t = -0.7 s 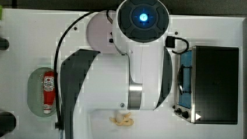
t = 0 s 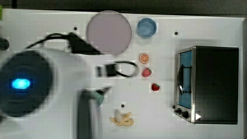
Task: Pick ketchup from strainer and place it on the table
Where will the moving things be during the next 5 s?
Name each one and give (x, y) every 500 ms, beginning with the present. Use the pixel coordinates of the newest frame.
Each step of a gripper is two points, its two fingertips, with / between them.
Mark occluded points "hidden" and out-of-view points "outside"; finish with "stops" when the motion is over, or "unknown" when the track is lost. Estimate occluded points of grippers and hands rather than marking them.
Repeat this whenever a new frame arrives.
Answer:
red ketchup bottle: hidden hidden (50, 91) (50, 91) (50, 91) (50, 91) hidden (43, 90) (74, 84) (105, 77) (135, 73)
gripper: (102, 82)/(79, 65) (51, 89)/(27, 83) (36, 95)/(13, 93) (46, 93)/(27, 94) (52, 96)/(34, 97) (57, 93)/(41, 92) (52, 90)/(40, 90) (46, 90)/(34, 88) (49, 79)/(34, 75) (100, 70)/(88, 61) (139, 77)/(132, 67)

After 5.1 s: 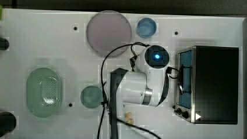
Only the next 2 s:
gripper: (143, 79)/(135, 68) (136, 91)/(125, 79) (132, 80)/(119, 66) (134, 62)/(114, 42) (139, 70)/(120, 50)

